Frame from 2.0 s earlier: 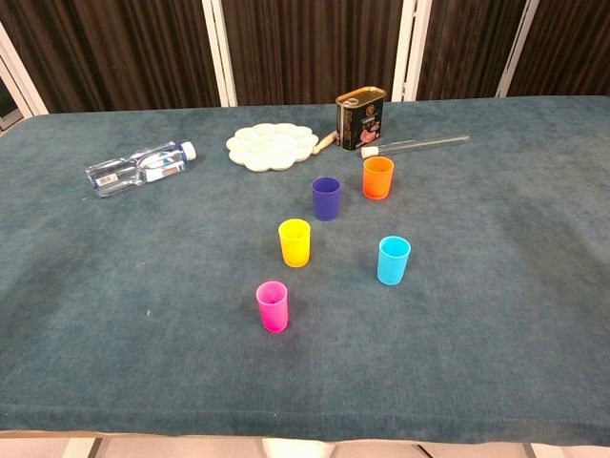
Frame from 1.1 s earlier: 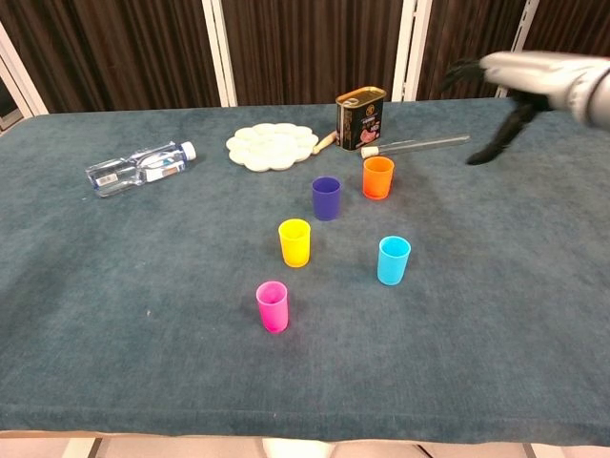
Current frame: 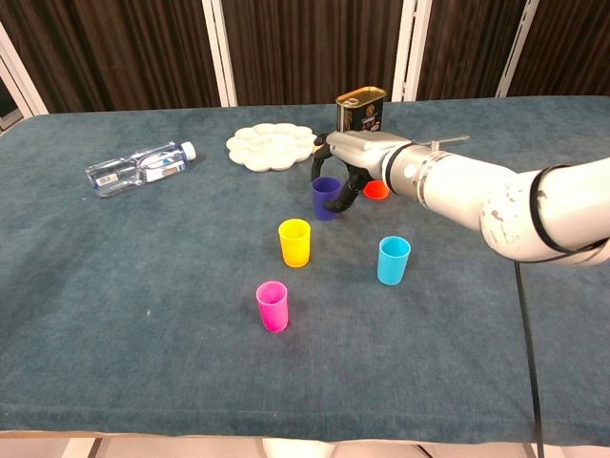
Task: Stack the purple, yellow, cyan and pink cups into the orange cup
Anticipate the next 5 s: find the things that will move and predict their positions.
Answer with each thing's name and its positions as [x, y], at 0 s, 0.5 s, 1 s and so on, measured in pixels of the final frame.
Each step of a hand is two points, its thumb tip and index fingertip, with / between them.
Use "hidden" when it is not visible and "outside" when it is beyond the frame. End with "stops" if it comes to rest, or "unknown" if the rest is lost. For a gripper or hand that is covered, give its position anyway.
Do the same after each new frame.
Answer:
purple cup: [326, 198] [334, 188] [376, 156] [385, 164] hidden [379, 178] hidden [379, 178] [379, 178] [379, 178] hidden
yellow cup: [295, 242] [295, 242] [295, 242] [295, 242] [295, 242] [295, 242] [297, 227] [373, 149] [386, 144] [381, 173] hidden
right robot hand: [325, 205]/[315, 181] [332, 195]/[323, 170] [375, 163]/[367, 137] [389, 162]/[382, 118] [351, 204]/[327, 147] [310, 246]/[285, 206] [301, 235]/[287, 206] [373, 157]/[369, 129] [385, 151]/[382, 124] [378, 159]/[366, 108] [347, 237]/[305, 173]

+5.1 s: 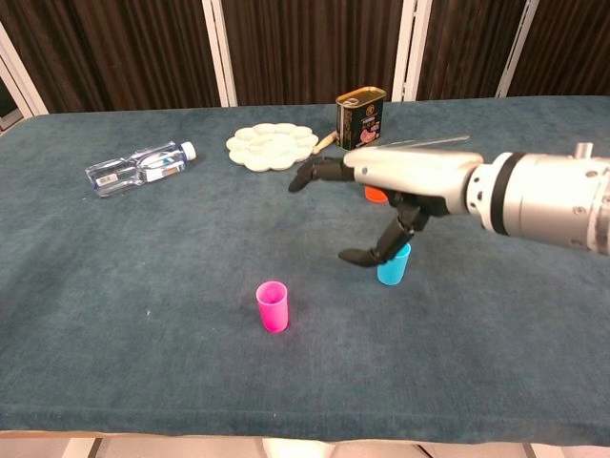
cyan cup: [393, 260] [393, 260] [394, 254] [398, 208] [396, 131] [384, 154] [380, 177] [380, 177] [380, 177] [380, 177] hidden
pink cup: [273, 306] [273, 306] [273, 306] [273, 306] [273, 306] [273, 306] [273, 306] [273, 306] [272, 307] [281, 257] [316, 174]
right robot hand: [340, 255]/[292, 189] [395, 272]/[351, 229] [399, 264]/[377, 243] [398, 216]/[385, 197] [392, 137]/[386, 118] [377, 158]/[369, 130] [352, 200]/[326, 139] [309, 306]/[263, 246] [283, 307]/[263, 280] [289, 260]/[278, 235] [323, 178]/[317, 153]

